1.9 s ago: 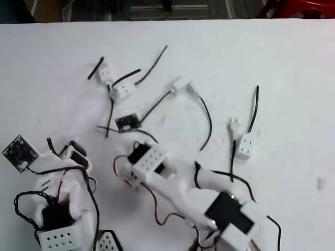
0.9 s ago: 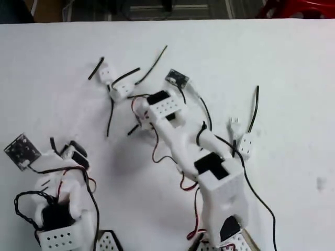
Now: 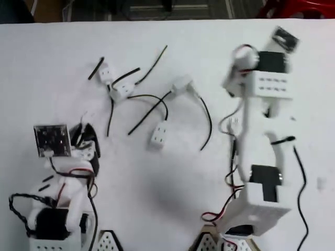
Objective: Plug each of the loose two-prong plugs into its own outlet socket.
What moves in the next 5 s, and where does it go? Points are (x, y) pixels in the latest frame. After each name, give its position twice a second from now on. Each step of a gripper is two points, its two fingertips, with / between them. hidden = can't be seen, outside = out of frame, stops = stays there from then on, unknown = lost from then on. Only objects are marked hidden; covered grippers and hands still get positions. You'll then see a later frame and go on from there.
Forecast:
white two-prong plug with short black cord: (86, 120) (126, 95) (166, 96) hidden hidden hidden hidden hidden hidden hidden hidden
left gripper: (80, 123)/(90, 124) (119, 94)/(130, 98) (158, 102)/(168, 106) (154, 121)/(164, 125) (154, 124)/(164, 128) (154, 127)/(165, 131) (153, 130)/(166, 135) (152, 133)/(167, 139) (152, 130)/(168, 136) (152, 100)/(168, 105) (125, 70)/(143, 74)
right gripper: (230, 95)/(245, 95) (250, 146)/(260, 147) (251, 183)/(260, 182) (249, 187)/(258, 186) stops

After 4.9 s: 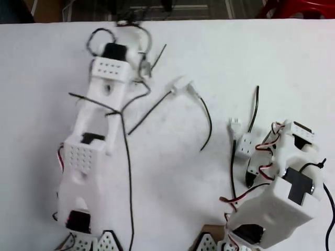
white outlet socket with black cord: (245, 145) (245, 145) (245, 145) (245, 145) (245, 145) hidden hidden hidden hidden (140, 134) (140, 134)
white two-prong plug with black cord: (235, 128) (235, 128) (235, 128) (235, 128) (234, 128) (231, 127) (227, 127) (223, 126) (222, 125) (222, 125) hidden
left gripper: (128, 71)/(145, 74) (100, 69)/(131, 71) (56, 63)/(92, 60) (23, 67)/(62, 59) (31, 108)/(71, 101) (30, 119)/(70, 112) (26, 122)/(66, 114) (23, 125)/(62, 116) stops
right gripper: (250, 186)/(259, 185) (250, 186)/(259, 185) (249, 176)/(265, 176) (247, 165)/(268, 166) (236, 149)/(259, 151) (210, 137)/(231, 137) (180, 127)/(199, 125) (151, 118)/(166, 112) (137, 110)/(156, 104) (127, 104)/(152, 97) (158, 112)/(184, 109)

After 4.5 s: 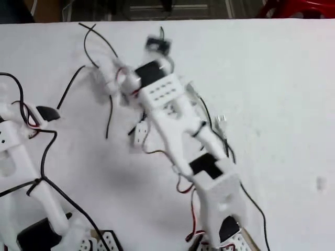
white two-prong plug with black cord: (222, 125) hidden hidden hidden (227, 124) hidden hidden (177, 120) stops
left gripper: (22, 125)/(60, 116) (23, 126)/(61, 117) (23, 127)/(62, 119) (24, 128)/(62, 120) (24, 128)/(62, 120) (27, 127)/(66, 120) (47, 123)/(85, 120) (73, 120)/(109, 120) (108, 118)/(139, 122) (143, 117)/(169, 124) (167, 116)/(186, 124)
right gripper: (127, 104)/(152, 97) (158, 112)/(184, 109) (188, 120)/(216, 122) (214, 126)/(239, 130) (215, 117)/(228, 118) (193, 93)/(204, 92) (180, 107)/(192, 106) (186, 113)/(199, 113) (223, 109)/(235, 111) (260, 105)/(271, 108) (283, 103)/(293, 106)

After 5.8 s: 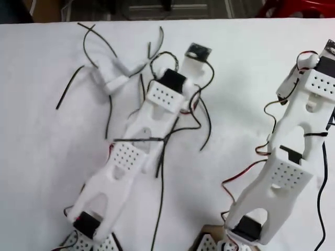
white two-prong plug with black cord: hidden (216, 72) (226, 52) (172, 52) (140, 65) (149, 73) (158, 82) (145, 87) (127, 91) (117, 97) (133, 105)
left gripper: (177, 104)/(188, 108) (204, 77)/(214, 85) (216, 50)/(233, 64) (158, 49)/(187, 61) (129, 63)/(154, 71) (139, 71)/(162, 78) (149, 78)/(171, 85) (136, 83)/(158, 90) (117, 87)/(140, 94) (107, 92)/(130, 100) (124, 98)/(147, 108)
right gripper: (283, 103)/(293, 106) (283, 103)/(293, 106) (283, 103)/(293, 106) (277, 95)/(286, 97) (285, 73)/(291, 75) (236, 74)/(242, 73) (188, 75)/(194, 72) (170, 63)/(176, 60) (159, 49)/(165, 46) (143, 39)/(149, 35) (123, 38)/(129, 33)

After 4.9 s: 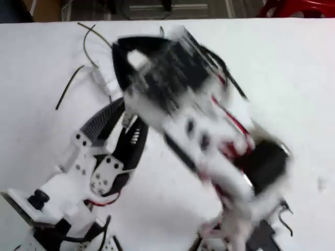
white two-prong plug with black cord: (133, 106) (134, 102) (134, 99) (136, 102) (140, 102) (137, 102) (139, 73) hidden hidden hidden hidden
left gripper: (124, 98)/(147, 109) (125, 97)/(148, 107) (125, 95)/(147, 103) (128, 97)/(150, 106) (131, 98)/(153, 107) (128, 96)/(150, 105) (132, 70)/(149, 74) (127, 72)/(141, 76) (119, 84)/(132, 88) (129, 111)/(141, 116) (133, 126)/(144, 131)
right gripper: (113, 43)/(119, 39) (163, 16)/(168, 13) (134, 24)/(140, 20) (156, 5)/(162, 4) (123, 33)/(128, 31) (159, 30)/(164, 27) (212, 39)/(218, 37) (252, 64)/(258, 63) (289, 92)/(294, 93) (293, 108)/(297, 110) (291, 114)/(296, 116)

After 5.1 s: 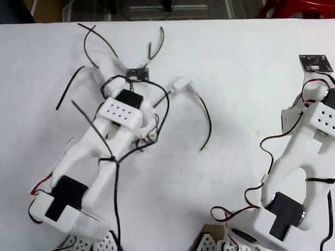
white outlet socket with black cord: (140, 134) (140, 134) (140, 134) (140, 134) (140, 134) (140, 136) (140, 137) hidden hidden hidden (133, 90)
left gripper: (133, 129)/(144, 133) (133, 128)/(145, 133) (132, 128)/(144, 133) (132, 134)/(144, 140) (131, 143)/(146, 150) (130, 144)/(154, 150) (129, 145)/(163, 149) (129, 140)/(152, 143) (125, 100)/(141, 104) (116, 76)/(137, 80) (106, 73)/(136, 76)
right gripper: (291, 115)/(295, 117) (287, 121)/(292, 123) (285, 125)/(290, 127) (284, 127)/(289, 128) (283, 129)/(288, 131) (286, 127)/(291, 129) (288, 126)/(293, 127) (289, 126)/(293, 128) (293, 126)/(298, 127) (296, 126)/(301, 127) (297, 126)/(302, 128)

